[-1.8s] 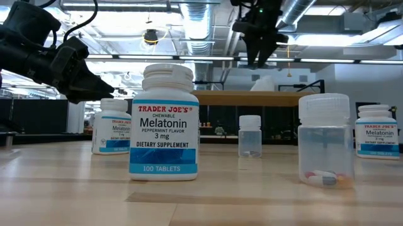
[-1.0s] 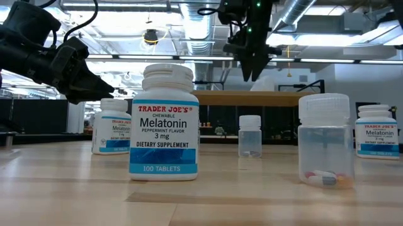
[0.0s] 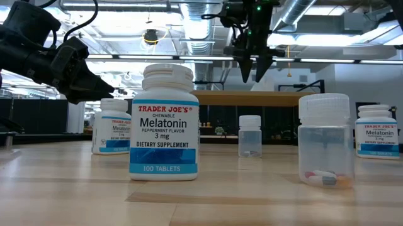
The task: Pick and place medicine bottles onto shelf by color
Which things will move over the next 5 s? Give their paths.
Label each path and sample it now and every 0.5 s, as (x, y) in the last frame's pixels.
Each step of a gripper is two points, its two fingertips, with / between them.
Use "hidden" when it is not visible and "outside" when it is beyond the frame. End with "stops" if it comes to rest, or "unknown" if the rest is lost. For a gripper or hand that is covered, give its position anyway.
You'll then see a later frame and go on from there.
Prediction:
white medicine bottle: (258, 87) (253, 88) (251, 89) (250, 89) (247, 67) (275, 15) (269, 57) (270, 81) (268, 83) (268, 83) (264, 84)
robot's right gripper: (244, 83)/(257, 82) (246, 92)/(258, 90) (245, 93)/(257, 91) (246, 93)/(255, 91) (245, 74)/(252, 71) (268, 40)/(278, 39) (260, 58)/(271, 57) (256, 80)/(267, 80) (258, 81)/(270, 81) (257, 82)/(272, 81) (252, 63)/(268, 63)

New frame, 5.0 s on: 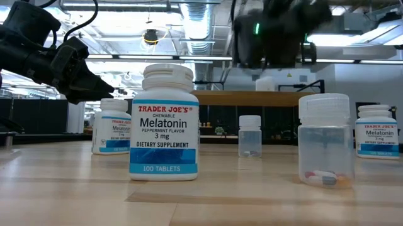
robot's right gripper: (252, 63)/(268, 63) (260, 52)/(272, 51) (263, 75)/(273, 72) (259, 85)/(269, 81) (259, 82)/(266, 78) (245, 56)/(250, 55) (253, 72)/(262, 69) (255, 86)/(264, 81) (256, 88)/(266, 84) (256, 89)/(265, 85) (253, 89)/(263, 87)

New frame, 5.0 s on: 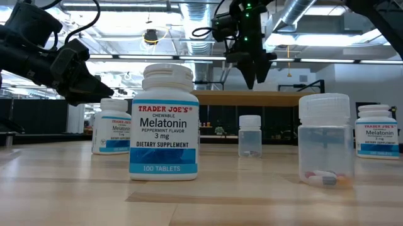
white medicine bottle: (266, 87) (266, 87) (267, 86) (270, 86) (280, 61) (293, 30) (296, 21) (287, 44) (278, 67) (273, 80) (273, 80)
robot's right gripper: (253, 89)/(263, 87) (255, 88)/(263, 86) (258, 93)/(264, 90) (260, 93)/(265, 91) (253, 85)/(257, 83) (265, 19)/(270, 19) (287, 18)/(296, 18) (276, 52)/(286, 53) (266, 62)/(275, 62) (265, 68)/(274, 68) (265, 69)/(275, 68)

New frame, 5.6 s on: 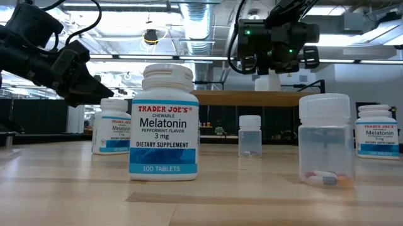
robot's right gripper: (263, 69)/(277, 68) (262, 64)/(276, 61) (249, 48)/(260, 47) (248, 68)/(256, 68) (245, 77)/(248, 77) (250, 83)/(253, 82) (257, 84)/(260, 82) (256, 76)/(259, 75) (268, 22)/(270, 23) (342, 32)/(343, 34) (324, 53)/(324, 56)

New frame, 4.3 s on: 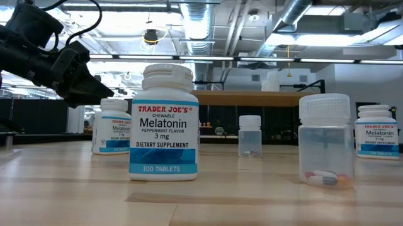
clear pill bottle with white cap: (250, 136) (250, 136) (250, 136) (250, 136) (250, 136) (250, 136) (252, 136) (249, 135) (225, 78) (228, 59) (232, 64)
robot's right gripper: (313, 6)/(313, 8) (339, 57)/(340, 60) (297, 58)/(297, 61) (249, 46)/(250, 49) (232, 50)/(236, 63) (245, 101)/(246, 107) (243, 125)/(246, 126) (245, 127)/(248, 127) (214, 67)/(219, 71) (219, 45)/(225, 46) (232, 62)/(238, 63)

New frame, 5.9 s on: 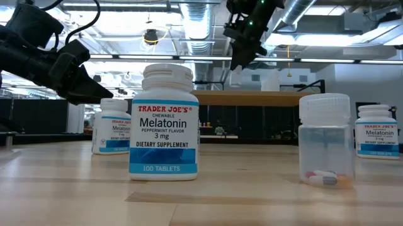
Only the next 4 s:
robot's right gripper: (231, 71)/(236, 72) (234, 76)/(240, 77) (234, 76)/(240, 77) (233, 75)/(240, 77) (216, 43)/(223, 49) (188, 9)/(190, 23) (163, 68)/(167, 77) (176, 82)/(181, 87) (186, 110)/(191, 110)

